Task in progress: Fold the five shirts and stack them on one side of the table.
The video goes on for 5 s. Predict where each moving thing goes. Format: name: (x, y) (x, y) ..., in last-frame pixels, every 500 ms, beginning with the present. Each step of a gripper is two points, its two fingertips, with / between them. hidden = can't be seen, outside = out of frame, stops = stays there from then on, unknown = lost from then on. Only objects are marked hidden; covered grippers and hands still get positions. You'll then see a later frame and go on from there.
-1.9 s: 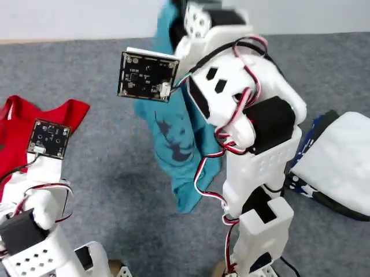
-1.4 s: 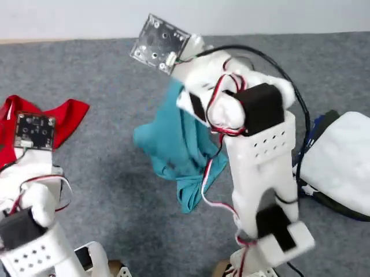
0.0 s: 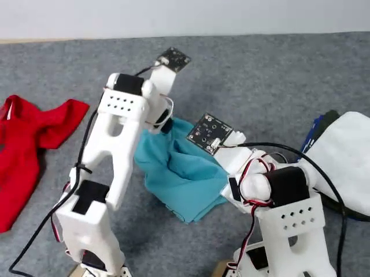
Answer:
teal printed T-shirt: (182, 168) (182, 168) (182, 168) (187, 160) (192, 152) (195, 150) (195, 153) (195, 154) (195, 155) (198, 154) (201, 149)
left gripper: (155, 128)/(167, 132) (154, 122)/(162, 123) (168, 134)/(173, 137) (98, 88)/(102, 88) (28, 42)/(30, 39) (26, 51)/(32, 48) (94, 117)/(108, 123) (133, 155)/(148, 170) (148, 165)/(170, 185) (161, 175)/(168, 181) (164, 138)/(169, 143)
right gripper: (227, 182)/(231, 178) (227, 182)/(231, 178) (227, 182)/(231, 178) (243, 149)/(248, 145) (259, 116)/(265, 112) (266, 103)/(272, 99) (264, 107)/(270, 103) (260, 110)/(266, 107) (258, 112)/(264, 109) (258, 112)/(264, 109) (256, 114)/(261, 110)

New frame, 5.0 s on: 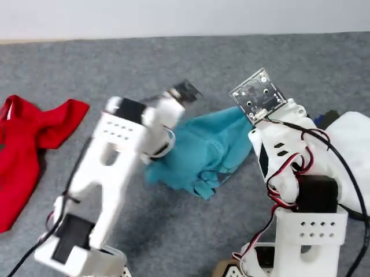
teal printed T-shirt: (201, 149) (163, 130) (125, 110) (111, 129) (126, 118) (141, 107) (142, 137) (143, 166) (159, 150) (162, 137) (162, 123)
left gripper: (164, 138)/(169, 143) (83, 89)/(90, 93) (2, 40)/(10, 44) (0, 37)/(4, 39) (1, 46)/(8, 48) (0, 55)/(0, 55) (0, 82)/(0, 83) (0, 110)/(0, 111) (48, 65)/(54, 65) (61, 51)/(66, 48) (67, 42)/(72, 39)
right gripper: (256, 114)/(261, 110) (265, 97)/(271, 93) (274, 80)/(280, 77) (242, 109)/(248, 105) (275, 82)/(280, 78) (319, 60)/(325, 55) (310, 91)/(316, 85) (302, 121)/(307, 116) (263, 89)/(267, 85) (250, 61)/(253, 57) (240, 43)/(244, 38)

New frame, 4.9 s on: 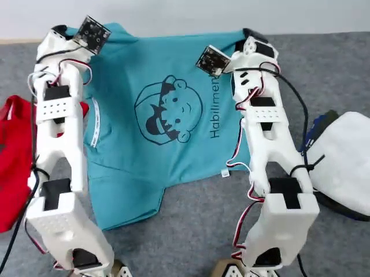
teal printed T-shirt: (162, 118) (162, 143) (161, 154) (160, 160) (160, 162) (161, 162) (162, 162) (162, 162) (162, 161) (165, 160) (165, 160)
left gripper: (62, 31)/(67, 27) (84, 85)/(90, 88) (90, 125)/(94, 130) (92, 167)/(97, 173) (92, 189)/(96, 197) (89, 168)/(95, 175) (86, 137)/(94, 144) (106, 148)/(114, 151) (110, 155)/(116, 158) (109, 150)/(115, 153) (102, 143)/(109, 146)
right gripper: (240, 34)/(244, 29) (238, 77)/(243, 73) (236, 111)/(241, 108) (240, 148)/(244, 146) (242, 165)/(248, 163) (245, 150)/(252, 148) (247, 128)/(256, 126) (238, 122)/(245, 121) (240, 125)/(246, 123) (249, 119)/(255, 117) (243, 109)/(249, 108)

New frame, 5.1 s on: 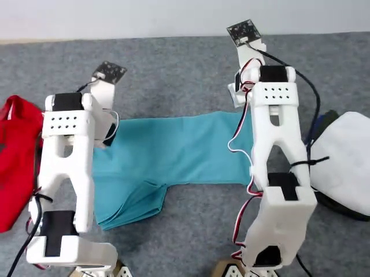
left gripper: (101, 142)/(108, 145) (123, 188)/(128, 190) (135, 202)/(142, 204) (58, 185)/(65, 188) outside outside outside outside outside outside outside
right gripper: (242, 107)/(247, 106) (245, 129)/(250, 128) (255, 135)/(261, 133) (238, 137)/(244, 135) (162, 175)/(166, 169) (132, 202)/(138, 188) (130, 200)/(134, 193) (142, 181)/(145, 176) (156, 158)/(159, 153) (154, 160)/(158, 152) (135, 179)/(141, 168)

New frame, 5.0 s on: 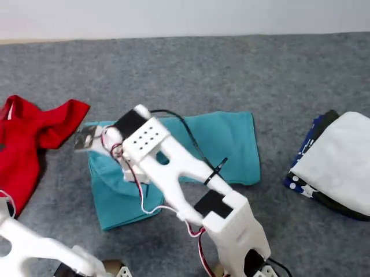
right gripper: (135, 179)/(141, 168) (131, 188)/(136, 177) (126, 196)/(130, 186) (129, 177)/(132, 169) (131, 158)/(135, 151) (134, 139)/(137, 134) (138, 147)/(142, 139) (134, 168)/(138, 161) (131, 172)/(136, 164) (134, 201)/(139, 191) (128, 219)/(133, 206)

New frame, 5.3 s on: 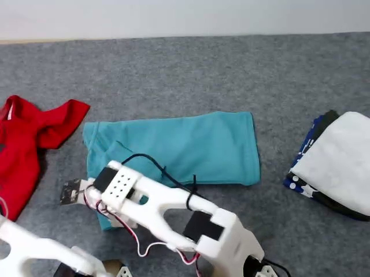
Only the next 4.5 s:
right gripper: (121, 223)/(127, 209) (121, 211)/(124, 206) (126, 191)/(129, 186) (131, 172)/(134, 166) (133, 157)/(136, 152) (122, 193)/(126, 186) (118, 217)/(123, 207) (114, 218)/(119, 209) (109, 216)/(113, 208) (104, 213)/(107, 207)

